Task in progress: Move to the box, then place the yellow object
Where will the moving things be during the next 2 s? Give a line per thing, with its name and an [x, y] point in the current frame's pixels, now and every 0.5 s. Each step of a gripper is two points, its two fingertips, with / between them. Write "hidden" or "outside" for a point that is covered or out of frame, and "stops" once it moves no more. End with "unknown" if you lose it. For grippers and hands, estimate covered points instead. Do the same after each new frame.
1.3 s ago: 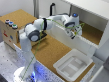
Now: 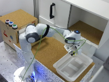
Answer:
yellow die: [75, 53] [74, 58] [73, 62] [72, 64] [72, 64]
gripper: [76, 53]/[75, 51] [76, 57]/[75, 55] [75, 61]/[73, 59] [75, 62]/[73, 58] [74, 54]/[71, 49]

